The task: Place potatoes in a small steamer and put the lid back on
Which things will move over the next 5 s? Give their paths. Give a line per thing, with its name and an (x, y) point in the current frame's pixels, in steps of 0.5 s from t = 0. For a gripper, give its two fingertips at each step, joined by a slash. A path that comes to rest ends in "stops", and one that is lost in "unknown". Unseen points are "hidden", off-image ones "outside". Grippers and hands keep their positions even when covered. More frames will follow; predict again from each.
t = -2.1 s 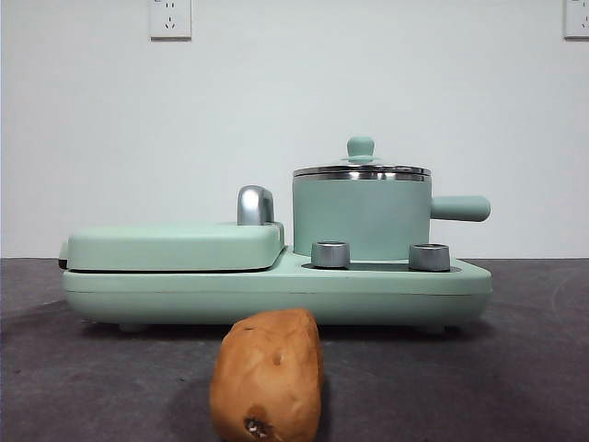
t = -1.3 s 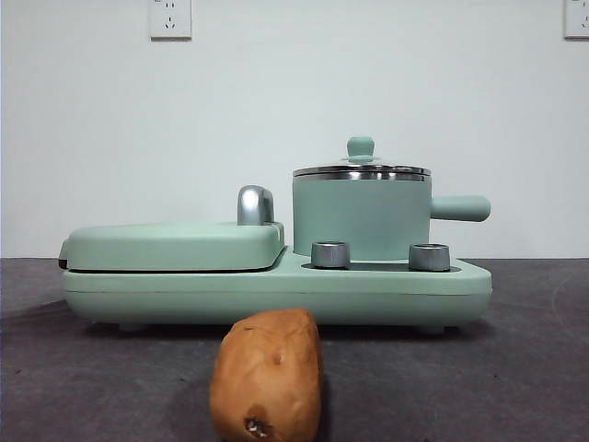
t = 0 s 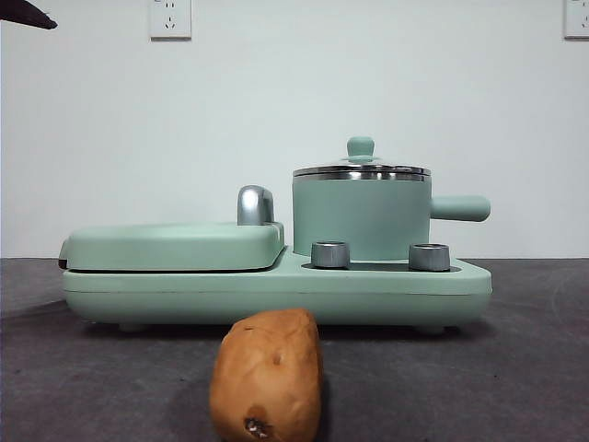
glass lid with green knob: (362, 161) (362, 161) (362, 161) (362, 161) (362, 161) (362, 161) (362, 161) (359, 153) (322, 115) (242, 59) (169, 42)
left gripper: (57, 25)/(94, 0) (60, 27)/(97, 0) (144, 38)/(196, 2) (252, 78)/(318, 37) (323, 134)/(388, 111) (341, 155)/(402, 141) (348, 155)/(392, 148) (347, 146)/(376, 145) (310, 103)/(338, 102) (233, 42)/(260, 43) (161, 26)/(190, 28)
right gripper: outside outside outside outside outside outside outside outside outside (347, 81)/(449, 144) (225, 266)/(364, 298)

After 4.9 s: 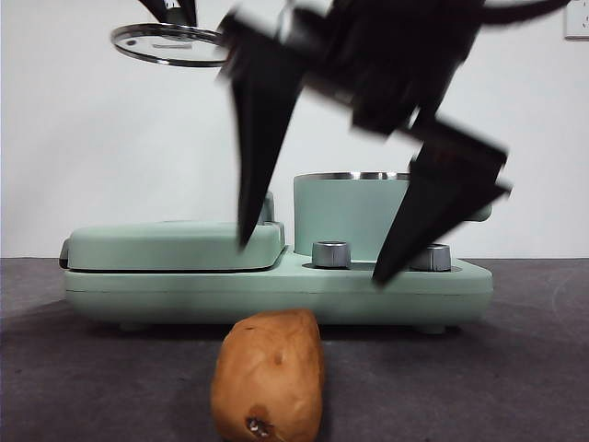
orange-brown potato: (267, 378) (267, 377) (276, 378) (297, 368) (313, 287) (342, 120) (366, 150) hidden hidden hidden hidden
glass lid with green knob: (175, 41) (144, 46) (141, 46) (142, 46) (142, 46) (142, 46) (146, 45) (150, 44) (153, 43) (160, 44) (186, 47)
left gripper: (168, 26)/(196, 28) (136, 29)/(166, 31) (132, 29)/(163, 31) (133, 29)/(164, 31) (133, 29)/(163, 31) (133, 29)/(163, 31) (137, 28)/(167, 31) (141, 27)/(172, 30) (143, 26)/(173, 29) (149, 26)/(180, 29) (175, 27)/(206, 30)
right gripper: (242, 250)/(377, 285) (162, 332)/(314, 350) (194, 377)/(336, 376) (239, 378)/(334, 366) (262, 296)/(344, 279) (311, 123)/(364, 124) (340, 157)/(383, 153) (349, 195)/(382, 188) (343, 187)/(384, 185) (337, 141)/(394, 149) (346, 32)/(414, 48)

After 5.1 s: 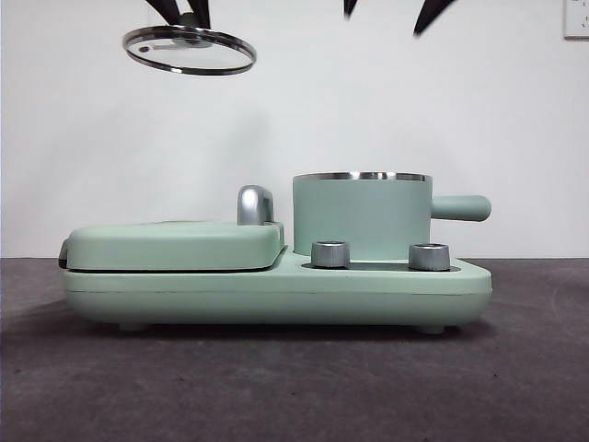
glass lid with green knob: (190, 48) (241, 44) (317, 45) (356, 135) (366, 154) (361, 157) (364, 160) (368, 159) (363, 161) stops
left gripper: (179, 28)/(209, 30) (230, 19)/(260, 22) (304, 21)/(336, 23) (344, 120)/(374, 121) (352, 142)/(383, 142) (347, 146)/(378, 146) (350, 152)/(381, 152) (354, 152)/(384, 151) (343, 148)/(379, 144) (310, 108)/(374, 91) outside

